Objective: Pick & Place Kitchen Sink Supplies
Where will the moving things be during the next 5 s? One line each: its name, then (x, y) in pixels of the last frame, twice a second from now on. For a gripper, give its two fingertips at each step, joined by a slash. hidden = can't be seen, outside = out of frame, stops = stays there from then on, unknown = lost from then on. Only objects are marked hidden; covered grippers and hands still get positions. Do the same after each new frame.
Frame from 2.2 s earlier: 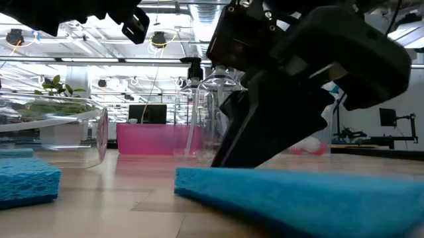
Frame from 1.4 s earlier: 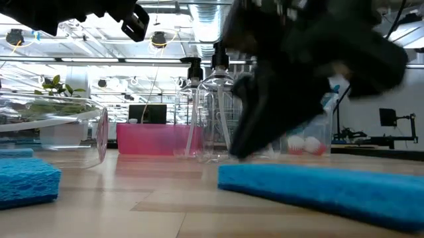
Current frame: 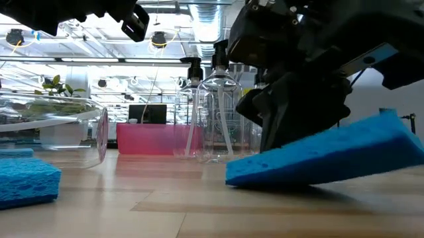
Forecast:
blue sponge: (331, 154) (323, 34) (260, 14) (239, 8) (225, 10) (218, 15) (212, 19) (208, 18) (207, 15) (204, 14) (202, 18)
left gripper: outside outside (182, 9)/(176, 0) (188, 12)/(184, 1) (189, 13)/(187, 1) (191, 17)/(188, 4) (191, 18)/(188, 4) (191, 15)/(187, 0) (192, 16)/(189, 1) (192, 18)/(189, 1) (190, 26)/(191, 9)
right gripper: (260, 165)/(275, 171) outside outside outside outside outside (219, 1)/(224, 3) (214, 1)/(217, 4) (213, 0)/(216, 2) (209, 0)/(213, 1) (206, 0)/(210, 3)

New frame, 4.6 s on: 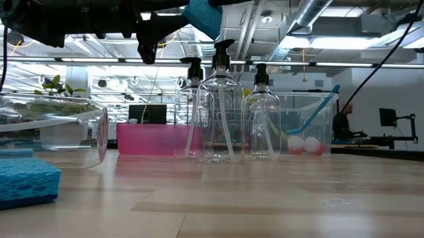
blue sponge: (203, 14) (201, 19) (201, 15) (195, 1) (181, 29) (168, 58) (165, 81) (167, 93) (160, 106) (158, 115) (157, 119)
left gripper: (192, 18)/(189, 1) (189, 28)/(191, 11) (185, 26)/(191, 18) (174, 0)/(179, 0) (166, 32)/(170, 32) (158, 65)/(161, 64) (156, 85)/(159, 85) (158, 93)/(161, 94) (153, 104)/(155, 106) (151, 114)/(153, 115) (150, 118)/(152, 119)

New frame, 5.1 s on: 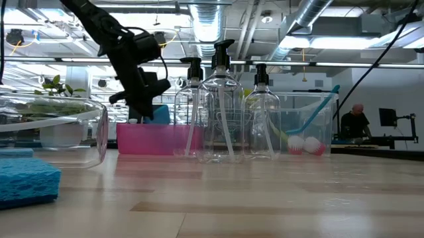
blue sponge: (157, 120) (155, 128) (155, 132) (155, 132) (157, 138) stops
left gripper: (150, 118)/(152, 119) (148, 127)/(150, 128) (148, 131)/(150, 132) (148, 131)/(150, 132) (152, 130)/(146, 132) (154, 125)/(146, 127) (154, 115)/(148, 117) (155, 110)/(150, 112) outside outside outside

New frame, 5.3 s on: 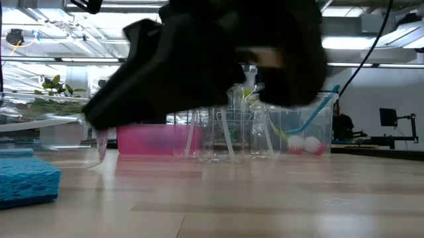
blue sponge: (23, 182) (23, 182) (18, 181) (28, 174) (33, 164) (32, 144) hidden hidden hidden hidden hidden
left gripper: outside outside outside outside outside outside outside outside (163, 5)/(156, 0) (176, 3)/(170, 0) (189, 1)/(183, 0)
right gripper: (83, 110)/(95, 127) (40, 70)/(56, 86) (12, 119)/(18, 143) (28, 169)/(20, 186) (36, 170)/(30, 180) (10, 155)/(4, 169) outside outside outside outside outside

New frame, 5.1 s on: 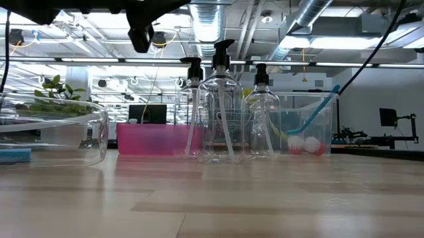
blue sponge: hidden hidden hidden hidden (192, 2) (194, 3) (196, 5) (198, 8) (201, 11) stops
left gripper: (191, 1)/(185, 0) (192, 0)/(187, 0) (193, 0)/(188, 0) (194, 0)/(189, 0) (195, 3)/(194, 0) (194, 3)/(196, 0) (194, 3)/(197, 0) (195, 6)/(199, 1) (195, 9)/(200, 2) (193, 11)/(199, 4) (190, 10)/(196, 3)

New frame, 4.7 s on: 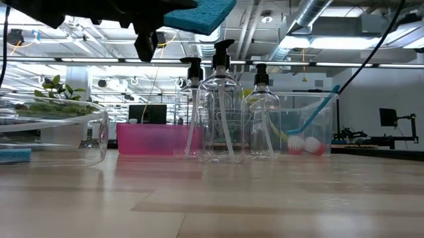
blue sponge: (200, 13) (197, 11) (195, 10) hidden (168, 77) (172, 87) (177, 104) (183, 120) (187, 120) (188, 130) (188, 138)
left gripper: (191, 11)/(197, 5) (189, 9)/(195, 1) (188, 7)/(195, 1) outside (166, 70)/(168, 71) (168, 79)/(171, 81) (173, 95)/(175, 96) (177, 110)/(179, 112) (180, 112)/(182, 113) (179, 122)/(181, 123) (179, 130)/(181, 131)

